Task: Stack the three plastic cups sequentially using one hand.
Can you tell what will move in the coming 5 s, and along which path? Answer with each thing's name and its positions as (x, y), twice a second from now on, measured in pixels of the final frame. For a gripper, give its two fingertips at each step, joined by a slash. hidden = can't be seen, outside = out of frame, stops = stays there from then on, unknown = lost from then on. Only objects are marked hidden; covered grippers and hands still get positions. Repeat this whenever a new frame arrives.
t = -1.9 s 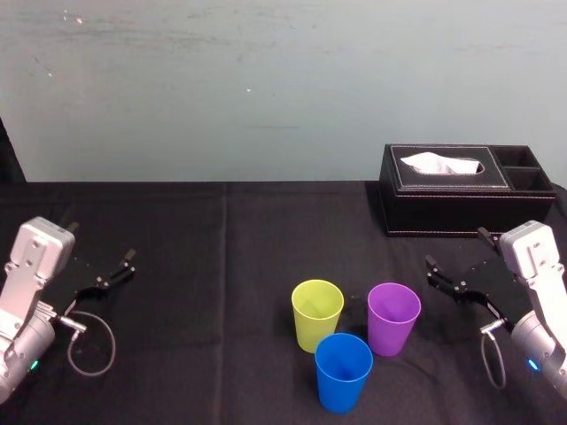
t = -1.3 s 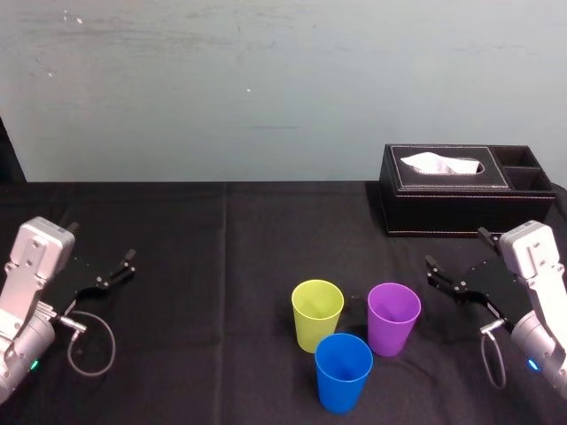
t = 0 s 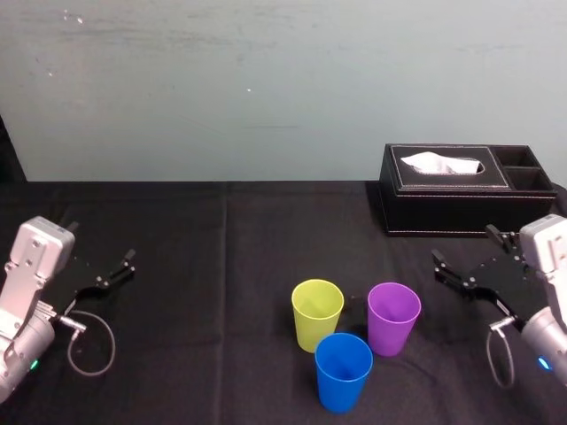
purple plastic cup: (392, 318) (392, 318) (392, 318) (392, 318) (392, 318) (392, 318) (392, 318) (390, 318) (388, 318) (381, 302) (367, 261)
robot's right gripper: (437, 252)/(487, 229) (453, 311)/(501, 288) (406, 370)/(450, 342) (384, 355)/(429, 327) (375, 346)/(420, 323) (367, 340)/(411, 318) (359, 336)/(404, 314) (359, 336)/(403, 314) (364, 332)/(396, 316) (362, 321)/(393, 306) (347, 272)/(377, 257)

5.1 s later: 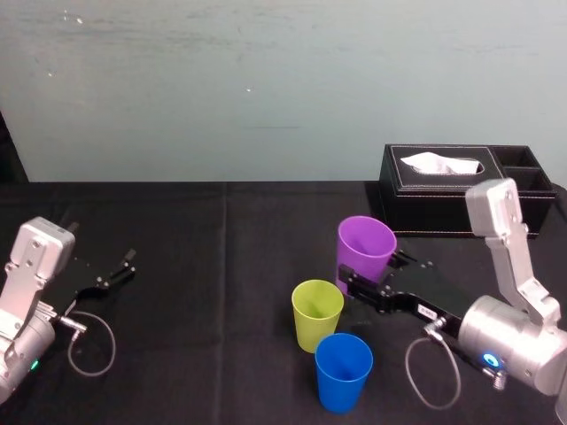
purple plastic cup: (364, 253) (335, 245) (326, 255) (323, 260) (321, 266) (319, 270) (318, 286) (317, 309) stops
robot's right gripper: (341, 268)/(371, 253) (312, 261)/(341, 244) (305, 271)/(334, 253) (302, 277)/(330, 259) (301, 282)/(329, 263) (301, 287)/(329, 268) (299, 288)/(330, 267) (295, 291)/(335, 264) (302, 279)/(342, 253) (352, 283)/(392, 258) (393, 350)/(429, 312)

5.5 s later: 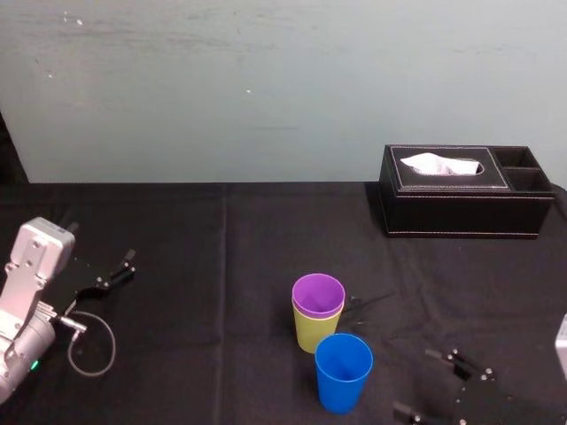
blue plastic cup: (343, 371) (343, 371) (343, 371) (343, 371) (343, 371) (343, 371) (343, 371) (343, 371) (341, 372) (340, 367) (334, 328)
robot's right gripper: (393, 404)/(422, 357) (367, 421)/(395, 372) (351, 411)/(381, 365) (335, 404)/(365, 359) (326, 402)/(357, 358) (318, 397)/(350, 354) (314, 394)/(346, 353) (314, 394)/(345, 353) (318, 387)/(341, 358) (316, 382)/(339, 352) (309, 343)/(332, 314)

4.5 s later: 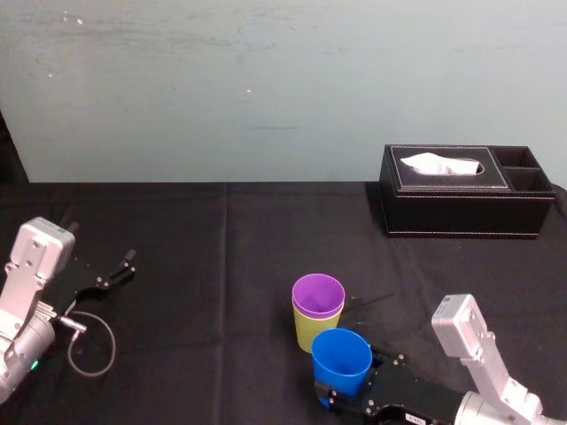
blue plastic cup: (340, 367) (334, 328) (325, 287) (318, 266) (316, 260) (317, 257) (319, 259) (320, 264) (319, 269) stops
robot's right gripper: (316, 382)/(339, 352) (309, 343)/(332, 314) (297, 301)/(321, 275) (294, 276)/(318, 253) (294, 274)/(317, 251) (294, 270)/(318, 247) (297, 271)/(320, 249) (297, 277)/(321, 254) (297, 284)/(320, 260) stops

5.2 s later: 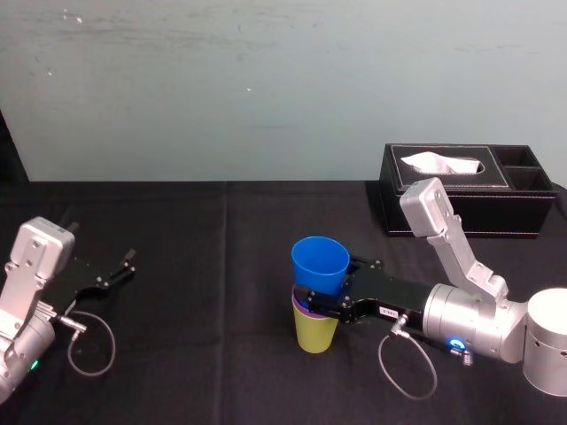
blue plastic cup: (319, 274) (319, 284) (318, 294) (318, 304) stops
robot's right gripper: (297, 287)/(320, 263) (293, 293)/(326, 259) (293, 293)/(326, 259) (307, 259)/(344, 226) (365, 248)/(411, 227) (385, 289)/(433, 275) stops

